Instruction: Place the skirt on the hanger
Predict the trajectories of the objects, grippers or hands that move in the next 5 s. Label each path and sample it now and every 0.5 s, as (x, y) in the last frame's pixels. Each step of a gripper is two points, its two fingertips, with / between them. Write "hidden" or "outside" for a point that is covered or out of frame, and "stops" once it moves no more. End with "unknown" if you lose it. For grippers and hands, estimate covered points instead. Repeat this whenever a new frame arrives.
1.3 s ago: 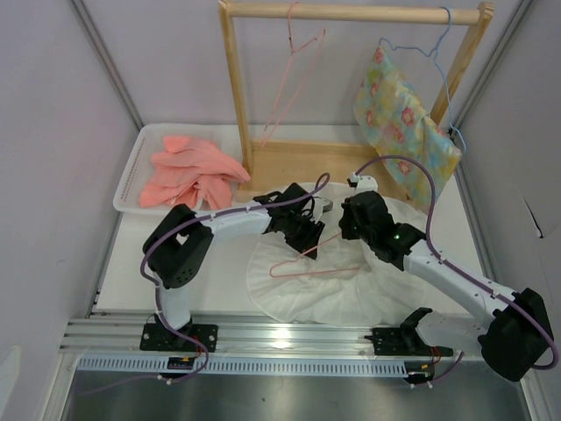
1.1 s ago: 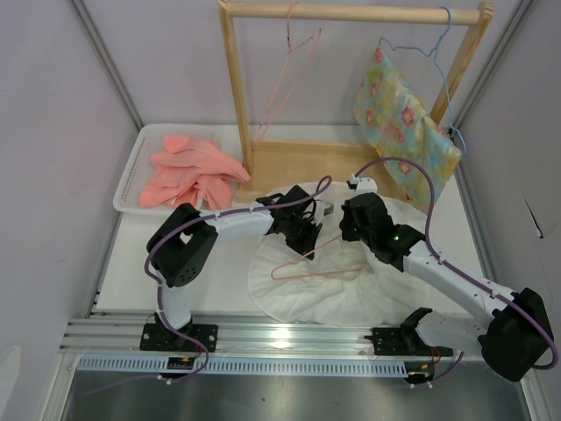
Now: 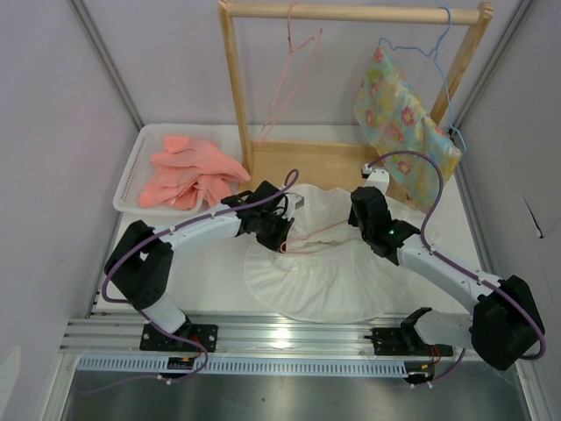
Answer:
white skirt: (335, 256) (331, 254) (327, 252) (323, 251) (317, 252) (307, 243) (301, 238) (291, 241) (287, 247) stops
pink wire hanger: (342, 234) (337, 231) (333, 227) (324, 227) (312, 229) (308, 214) (306, 203) stops
robot's left gripper: (283, 251)/(283, 251) (279, 247)/(279, 247) (276, 239)/(276, 239) (269, 233)/(269, 233) (290, 229)/(290, 229) (291, 204)/(291, 204) (286, 213)/(295, 215) (268, 183)/(282, 192) (296, 196)/(306, 209) (307, 205)/(313, 214) (312, 211)/(312, 211)
robot's right gripper: (358, 207)/(358, 207) (358, 201)/(358, 201) (356, 201)/(356, 201) (350, 204)/(350, 204) (334, 211)/(334, 211) (326, 198)/(326, 198) (317, 180)/(317, 180) (317, 181)/(317, 181) (320, 184)/(320, 184) stops

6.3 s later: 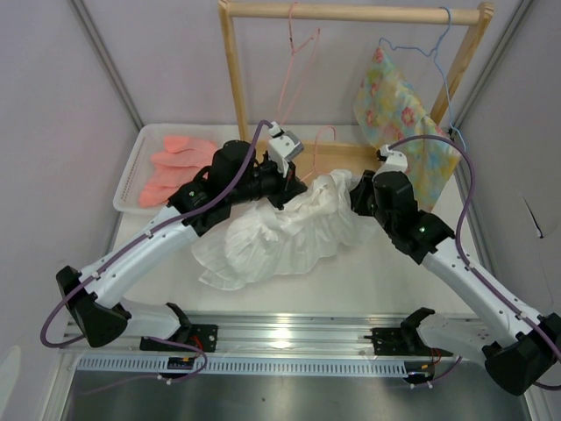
white skirt: (282, 229) (289, 209) (309, 162) (333, 142) (345, 120) (361, 106) (362, 101) (366, 94) (365, 92) (355, 92) (345, 105)
pink wire hanger: (310, 179) (311, 158) (315, 98) (337, 76) (348, 62) (365, 58) (364, 57) (362, 54) (359, 53) (347, 53) (343, 56)
floral garment: (405, 133) (405, 133) (405, 133) (406, 133) (404, 133) (405, 133) (403, 129) (400, 123) (400, 122) (404, 121) (406, 120)
blue wire hanger: (430, 77) (430, 77) (430, 77) (429, 77) (428, 79) (426, 80) (418, 78) stops
robot's left gripper: (306, 187)/(306, 187) (303, 178)/(303, 178) (315, 101)/(315, 101) (329, 91)/(329, 91) (346, 76)/(346, 76) (358, 68)/(358, 68) (357, 64)/(357, 64) (358, 61)/(358, 61) (357, 57)/(357, 57) (343, 58)/(343, 58) (343, 65)/(360, 69)
robot's right gripper: (353, 192)/(356, 193) (376, 176)/(380, 177) (383, 161)/(410, 170) (416, 163)/(442, 176) (420, 172)/(446, 185) (422, 179)/(448, 189) (416, 186)/(443, 195) (411, 189)/(439, 197) (408, 191)/(436, 199) stops

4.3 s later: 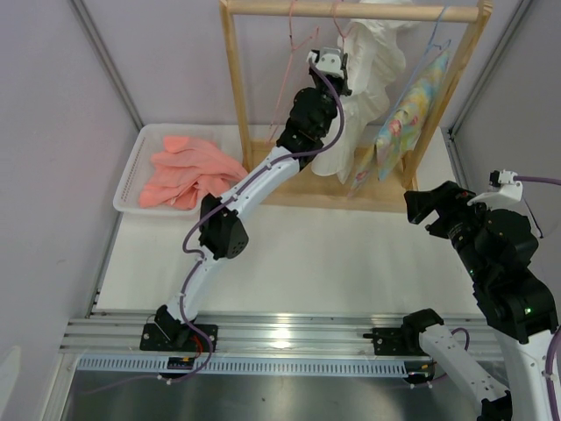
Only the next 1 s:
white skirt: (358, 89) (347, 98) (340, 122)
robot's left gripper: (344, 54)/(344, 54) (343, 63)/(353, 65) (318, 63)/(346, 71)

